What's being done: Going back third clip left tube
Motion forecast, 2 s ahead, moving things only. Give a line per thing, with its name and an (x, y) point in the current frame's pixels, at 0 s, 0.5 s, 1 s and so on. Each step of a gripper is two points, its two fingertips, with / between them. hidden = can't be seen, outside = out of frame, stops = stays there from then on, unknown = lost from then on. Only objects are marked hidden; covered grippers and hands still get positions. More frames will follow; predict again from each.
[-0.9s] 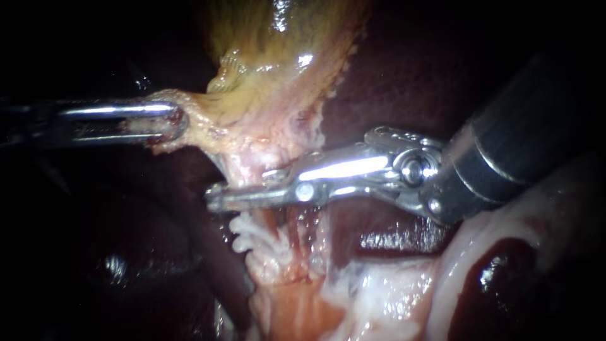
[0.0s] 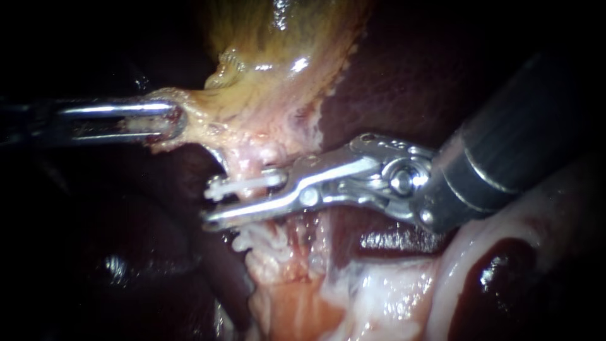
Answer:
white surgical clip: (244, 185) (246, 179) (238, 170) stops
right gripper: (208, 185)/(204, 221) (218, 172)/(211, 224) (269, 177)/(266, 236) (323, 174)/(324, 237) (351, 167)/(355, 231)

